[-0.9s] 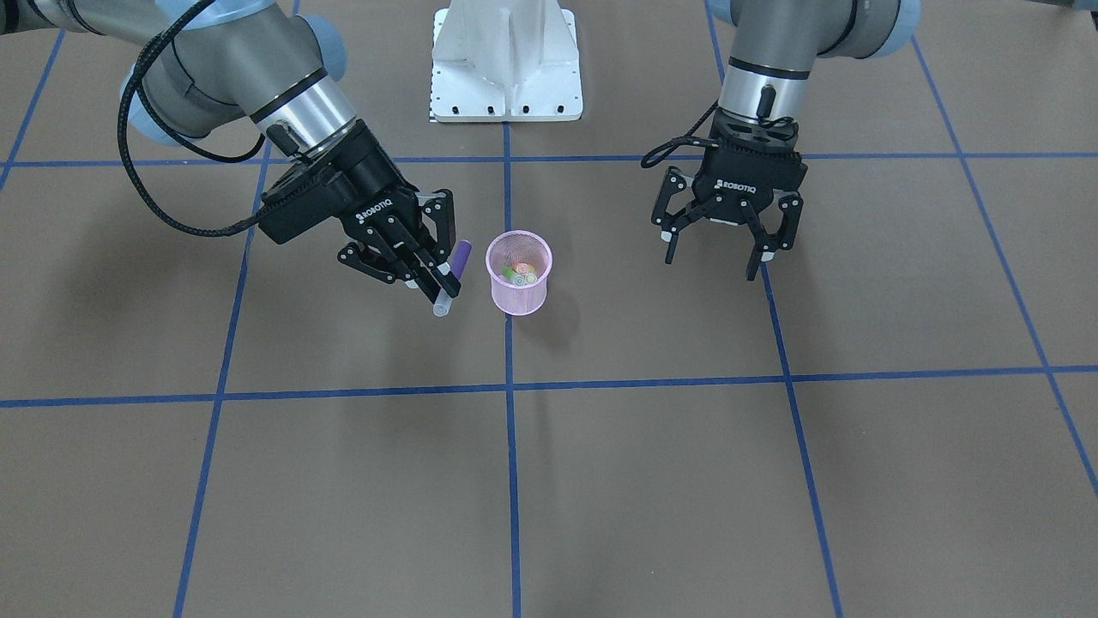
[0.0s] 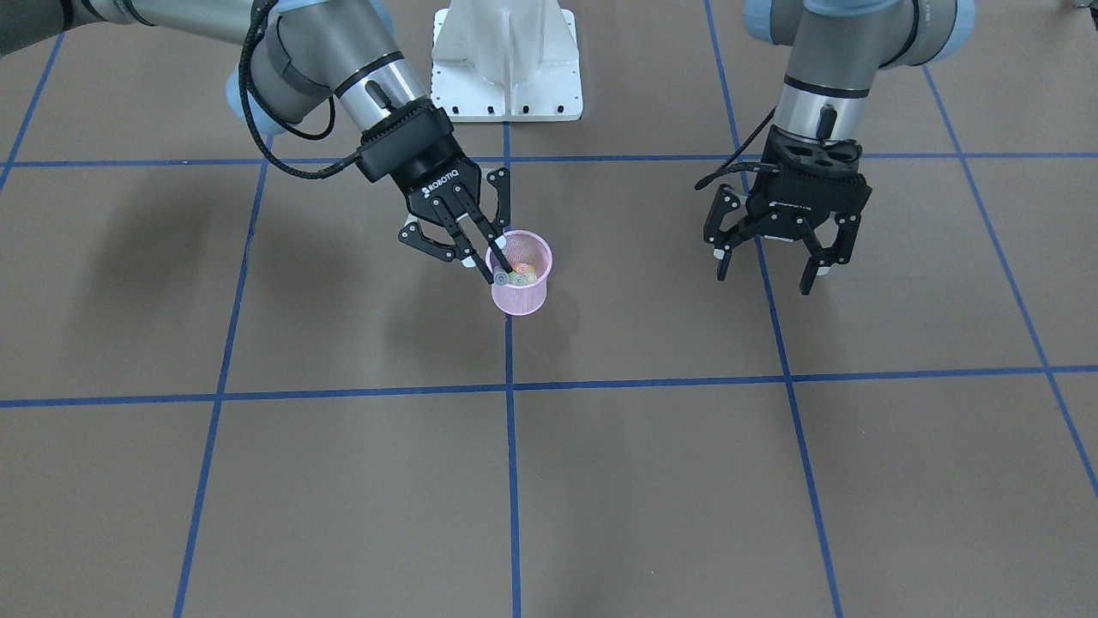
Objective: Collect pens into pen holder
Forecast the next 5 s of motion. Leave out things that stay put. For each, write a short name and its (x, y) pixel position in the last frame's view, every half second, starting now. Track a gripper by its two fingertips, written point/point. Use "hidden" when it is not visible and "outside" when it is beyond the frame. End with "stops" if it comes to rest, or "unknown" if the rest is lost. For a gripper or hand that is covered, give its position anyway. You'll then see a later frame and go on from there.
robot's left gripper: (798, 291)/(722, 278) (805, 293)/(728, 280) (805, 293)/(729, 280) (805, 293)/(729, 280) (806, 294)/(730, 282) (852, 287)/(775, 273) (946, 282)/(863, 265) (1075, 274)/(981, 251) outside/(1012, 257) outside/(1043, 276) outside
robot's right gripper: (508, 274)/(495, 282) (517, 278)/(505, 286) (522, 274)/(510, 281) (523, 271)/(512, 278) (537, 263)/(497, 285) (519, 227)/(450, 258) (359, 263)/(279, 272) (139, 295)/(49, 301) (47, 310)/outside outside outside

